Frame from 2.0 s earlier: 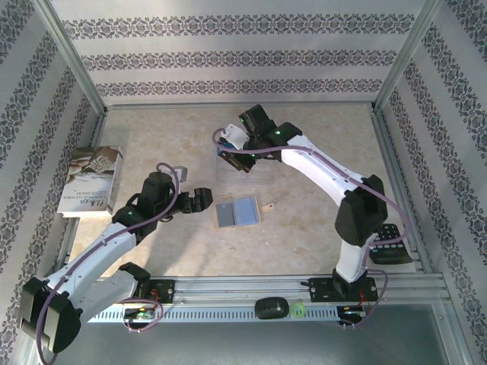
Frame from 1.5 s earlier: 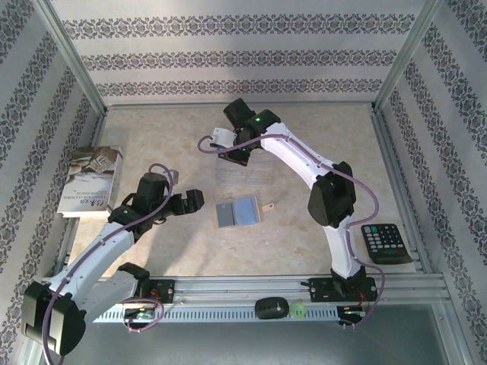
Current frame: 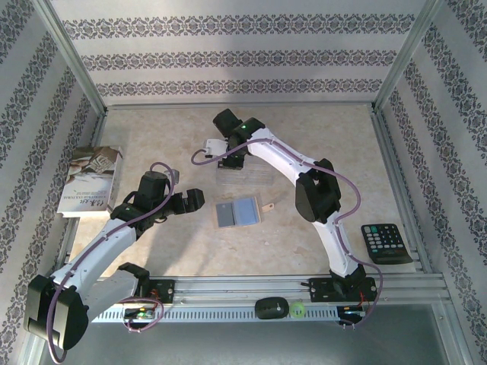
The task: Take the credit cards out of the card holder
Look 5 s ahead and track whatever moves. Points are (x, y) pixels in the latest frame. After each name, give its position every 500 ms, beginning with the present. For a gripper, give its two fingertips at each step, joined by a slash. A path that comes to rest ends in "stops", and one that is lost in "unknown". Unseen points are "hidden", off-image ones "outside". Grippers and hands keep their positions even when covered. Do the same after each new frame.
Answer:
black credit card: (225, 214) (225, 214) (225, 214) hidden hidden (224, 212) (225, 212) (225, 212) (227, 214) (240, 218) (241, 218)
beige card holder with blue sleeves: (237, 212) (237, 212) (237, 212) (237, 212) (236, 212) (236, 212) (237, 212) (236, 213) (239, 213) (252, 216) (253, 217)
robot's left gripper: (179, 198)/(201, 194) (177, 198)/(199, 193) (176, 200)/(196, 194) (174, 200)/(194, 194) (189, 203)/(200, 200) (216, 209)/(217, 209) (223, 210)/(223, 210) (222, 212)/(223, 212) (222, 213)/(223, 213) (221, 214)/(222, 213) (236, 212)/(241, 213)
robot's right gripper: (227, 160)/(227, 156) (220, 151)/(223, 143) (219, 210)/(225, 204) (216, 220)/(222, 214) (220, 214)/(220, 214) (222, 207)/(222, 207) (233, 210)/(233, 210) (241, 196)/(247, 196) (235, 214)/(238, 214) (263, 212)/(267, 212) (247, 207)/(252, 206)

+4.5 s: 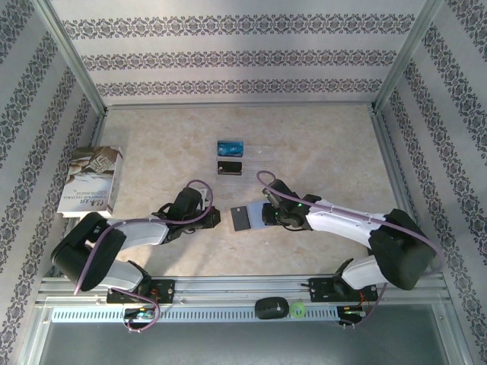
black credit card: (240, 218) (241, 218) (240, 217) (240, 216) (242, 215) (252, 215) (257, 216) (253, 216) stops
robot's left gripper: (221, 213)/(222, 213) (236, 212)/(241, 213) (234, 216)/(235, 216) (234, 214)/(235, 214) (232, 214)/(233, 214) (231, 214)/(232, 214) (230, 214)/(230, 214) (221, 209)/(225, 209) (251, 212)/(253, 212) (242, 218)/(243, 218) (242, 218)/(242, 218)
robot's right gripper: (263, 212)/(268, 212) (246, 207)/(252, 207) (241, 214)/(246, 214) (242, 213)/(244, 214) (248, 212)/(248, 212) (257, 212)/(257, 212) (263, 213)/(263, 213) (256, 209)/(258, 209) (261, 208)/(263, 208) (253, 213)/(258, 213) (247, 213)/(250, 213)

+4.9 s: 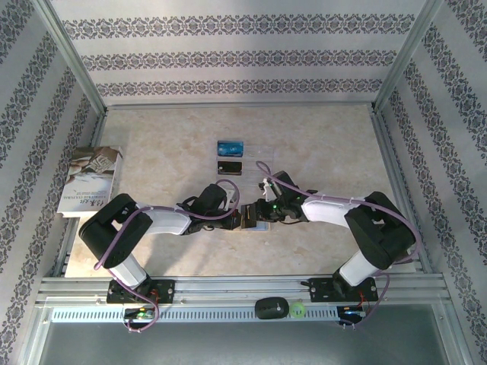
black credit card: (249, 216) (261, 206) (248, 189) (235, 172) (232, 169) stops
robot's left gripper: (242, 218)/(243, 218) (238, 215)/(242, 215) (203, 184)/(223, 185) (176, 192)/(200, 191) (172, 193)/(197, 191) (171, 195)/(196, 192) (171, 196)/(195, 193) (171, 198)/(195, 194) (171, 199)/(195, 196) (172, 199)/(195, 196) (168, 186)/(192, 180)
robot's right gripper: (247, 212)/(253, 213) (260, 204)/(260, 204) (235, 167)/(235, 166) (233, 162)/(234, 162) (227, 155)/(227, 155) (227, 163)/(227, 163) (227, 162)/(227, 162) (230, 162)/(230, 162) (230, 164)/(230, 164) (226, 154)/(227, 148) (241, 141)/(260, 129)

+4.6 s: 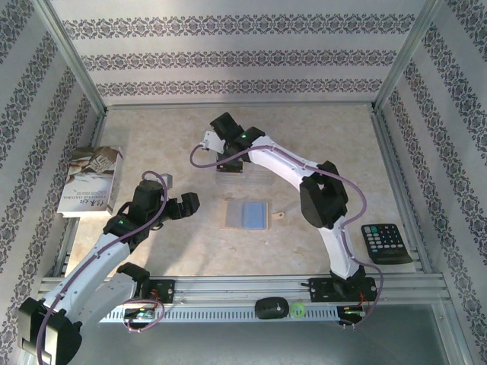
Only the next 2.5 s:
robot's left gripper: (172, 199)/(195, 196) (163, 181)/(188, 174) (135, 165)/(162, 160) (142, 176)/(168, 175) (143, 167)/(169, 166) (143, 166)/(169, 165)
robot's right gripper: (225, 148)/(227, 142) (253, 141)/(282, 130) (301, 141)/(329, 149) (332, 158)/(362, 164) (324, 167)/(351, 171) (324, 161)/(350, 166)

